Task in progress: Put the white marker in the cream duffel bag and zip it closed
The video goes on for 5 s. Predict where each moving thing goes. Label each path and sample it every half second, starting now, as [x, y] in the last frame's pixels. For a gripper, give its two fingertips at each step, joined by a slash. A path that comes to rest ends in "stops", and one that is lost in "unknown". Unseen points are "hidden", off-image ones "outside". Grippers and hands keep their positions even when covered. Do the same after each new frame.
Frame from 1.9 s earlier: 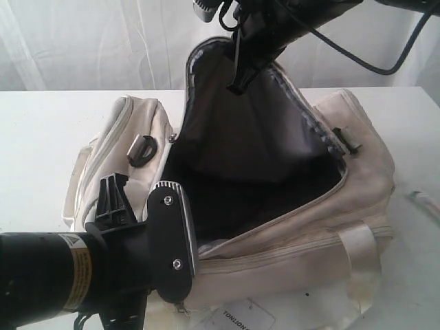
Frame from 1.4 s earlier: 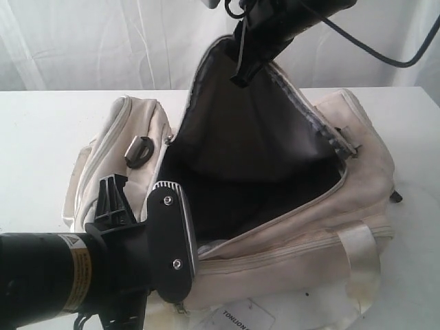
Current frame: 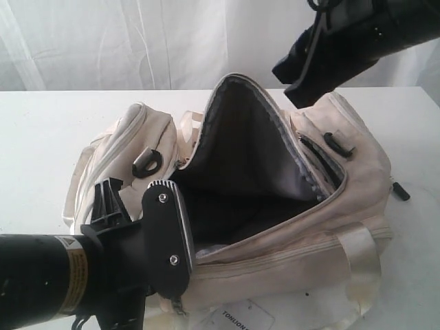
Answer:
white marker: [379, 172] [378, 172] [378, 172] [378, 172] [378, 172] [378, 172] [378, 172] [396, 136] [420, 76] [429, 45] [330, 111]
robot's left gripper: [186, 215]/[190, 227] [155, 147]/[172, 175] [116, 118]/[136, 146] [108, 119]/[128, 146] [103, 122]/[123, 149] [102, 122]/[122, 149] [102, 122]/[122, 149] [102, 122]/[123, 149] [103, 121]/[123, 148] [106, 119]/[126, 146] [106, 118]/[126, 145]
robot's right gripper: [278, 75]/[302, 47] [345, 67]/[380, 45] outside [399, 173]/[429, 167] [384, 183]/[409, 176] [383, 195]/[402, 189] [387, 196]/[397, 193] [404, 158]/[413, 156] outside outside [359, 154]/[368, 148]

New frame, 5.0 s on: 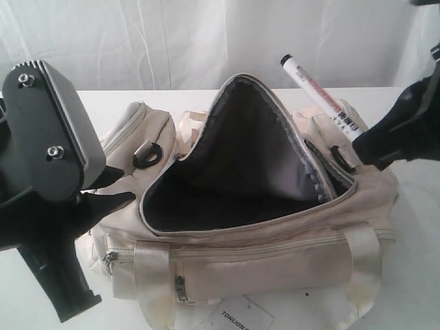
white marker: [330, 111] [276, 123] [250, 166] [245, 196] [260, 201] [261, 202] [262, 204] [263, 204] [263, 204] [261, 205] hidden
robot's left gripper: [106, 118]/[126, 145] [105, 117]/[126, 144] [105, 117]/[126, 143] [105, 117]/[126, 143] [90, 112]/[112, 137] [39, 69]/[78, 92] [45, 72]/[83, 91] [65, 87]/[97, 99] [106, 97]/[134, 106] [112, 120]/[135, 130] [120, 123]/[126, 126]
robot's right gripper: [359, 154]/[368, 148] [302, 166]/[310, 158] [265, 208]/[273, 200] [256, 223]/[273, 205] [234, 127]/[259, 104] [214, 97]/[234, 71] [197, 132]/[210, 112] [194, 179]/[206, 159] [190, 182]/[201, 160] [192, 187]/[201, 165] [193, 176]/[202, 153]

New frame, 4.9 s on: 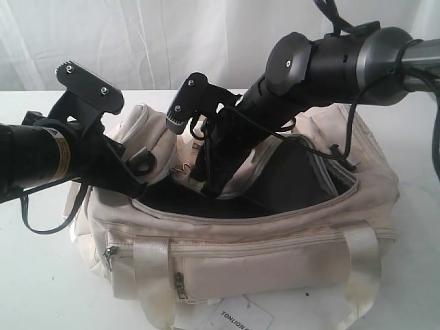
robot's left gripper: [120, 123]/[125, 126] [121, 123]/[126, 126] [121, 123]/[126, 126] [120, 123]/[126, 126] [120, 123]/[126, 126] [125, 124]/[130, 126] [113, 98]/[141, 111] [111, 101]/[142, 113] [115, 102]/[145, 115] [128, 93]/[134, 95] [138, 99]/[144, 101]
robot's right gripper: [194, 179]/[202, 156] [187, 154]/[196, 132] [188, 158]/[196, 135] [176, 196]/[183, 172] [170, 188]/[174, 178] [185, 179]/[185, 178] [187, 177]/[187, 176] [174, 179]/[175, 178] [170, 166]/[171, 166] [166, 163]/[166, 162] [171, 172]/[171, 172]

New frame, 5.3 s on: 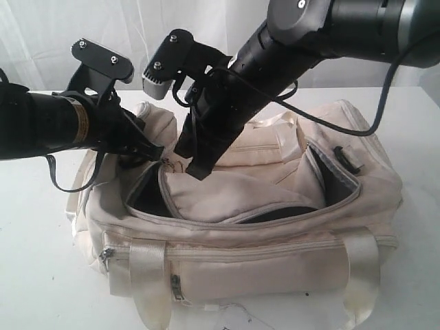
robot's left gripper: [135, 93]/[141, 95] [122, 79]/[129, 81] stops
robot's right gripper: [179, 153]/[183, 143] [180, 158]/[190, 141] [165, 176]/[175, 158] [164, 187]/[177, 166] [167, 184]/[175, 169] [173, 179]/[181, 163] [175, 187]/[181, 177] [168, 175]/[181, 159] [167, 197]/[181, 178] [173, 187]/[186, 168] [173, 196]/[186, 177]

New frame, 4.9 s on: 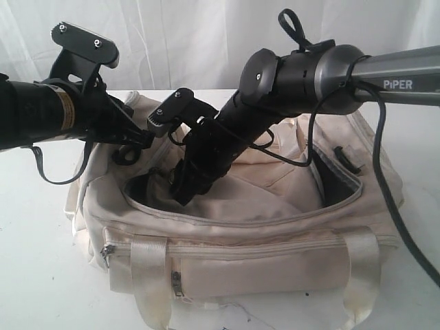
robot's left gripper: [122, 79]/[128, 81] [120, 82]/[127, 84] [117, 84]/[123, 86] [119, 82]/[126, 84] [115, 77]/[122, 79] [110, 73]/[117, 75] stops
robot's right gripper: [174, 194]/[187, 175] [178, 201]/[190, 177] [159, 203]/[175, 179] [164, 210]/[183, 189] [178, 211]/[196, 191] [172, 160]/[192, 157] [166, 169]/[181, 171] [166, 175]/[181, 177] [164, 169]/[178, 173] [154, 180]/[168, 182] [155, 181]/[157, 182]

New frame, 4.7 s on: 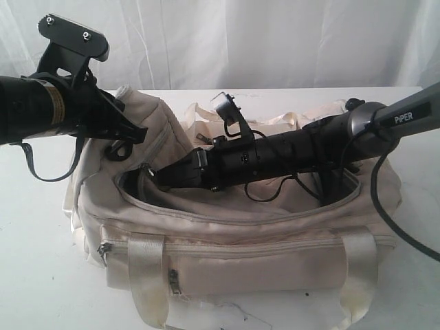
cream duffel bag: [232, 199] [232, 199] [232, 199] [232, 199] [232, 199] [233, 201] [234, 203] [236, 206] stops
robot's right gripper: [155, 180]/[164, 182] [153, 177]/[155, 177] [153, 175]/[155, 175] [158, 184]/[167, 184] [148, 193]/[158, 190] [142, 197]/[154, 193] [142, 176]/[143, 176] [151, 167]/[151, 167] [158, 156]/[159, 156] [149, 141]/[151, 141] [138, 154]/[151, 152]

